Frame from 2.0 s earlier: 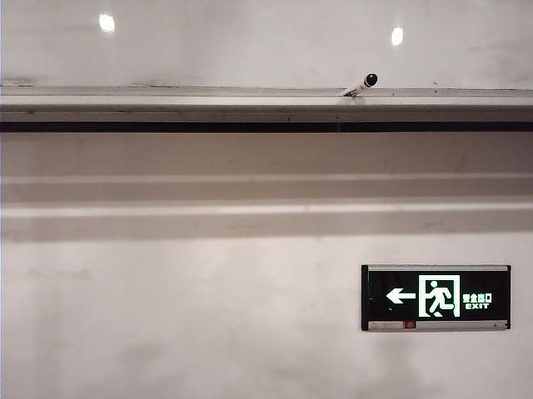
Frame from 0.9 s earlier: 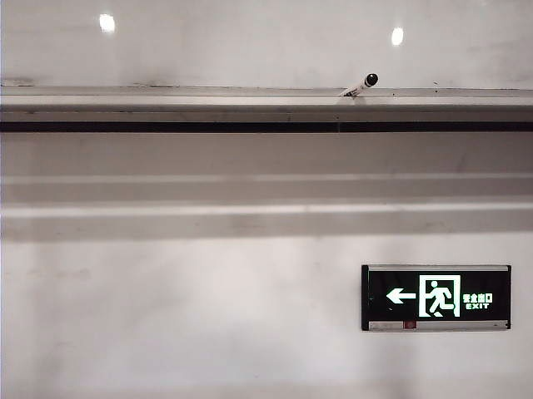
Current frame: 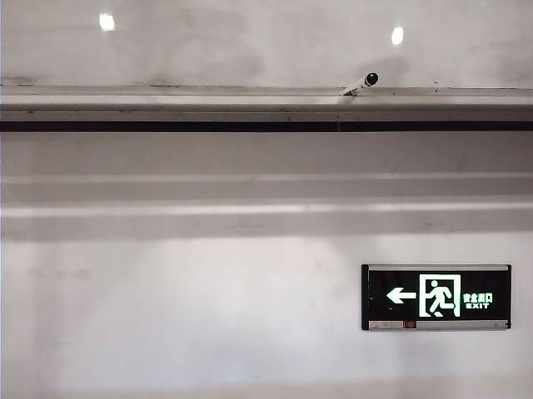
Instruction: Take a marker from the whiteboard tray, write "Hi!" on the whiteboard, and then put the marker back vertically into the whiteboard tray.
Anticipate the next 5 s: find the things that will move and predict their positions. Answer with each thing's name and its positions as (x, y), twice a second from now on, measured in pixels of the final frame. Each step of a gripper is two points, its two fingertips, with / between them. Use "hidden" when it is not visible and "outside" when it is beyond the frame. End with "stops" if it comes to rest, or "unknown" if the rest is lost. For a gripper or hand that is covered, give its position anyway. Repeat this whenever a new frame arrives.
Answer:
robot's right gripper: outside outside (327, 17)/(374, 25) (338, 44)/(381, 51) (333, 87)/(373, 92) (353, 92)/(360, 92) (371, 54)/(378, 55) outside outside outside outside

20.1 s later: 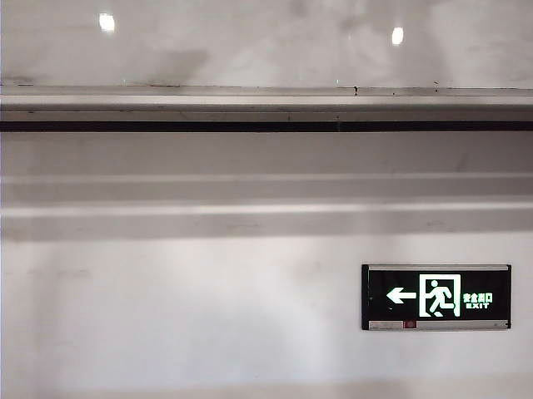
white marker with black end: hidden hidden hidden (391, 40) (387, 69) (382, 81) (382, 85) (384, 90) (381, 90) (378, 90) (377, 87)
robot's right gripper: outside outside outside (383, 42)/(391, 43) (380, 65)/(388, 66) (376, 81)/(384, 81) (382, 86)/(390, 86) (379, 89)/(387, 89) (375, 91)/(383, 91) (366, 92)/(381, 93) (365, 77)/(386, 79)

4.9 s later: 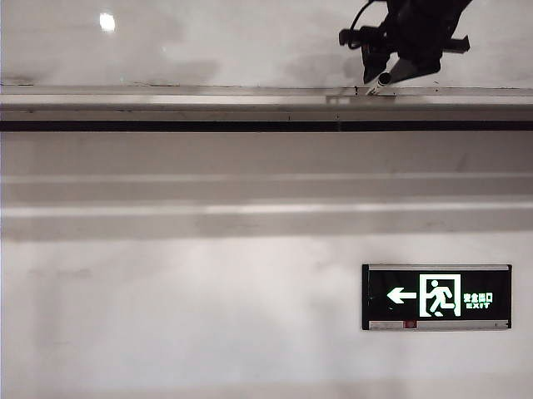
robot's left gripper: outside outside outside outside outside outside (39, 14)/(39, 14) outside outside stops
robot's right gripper: (365, 82)/(386, 84) (369, 46)/(390, 48) outside outside outside outside stops

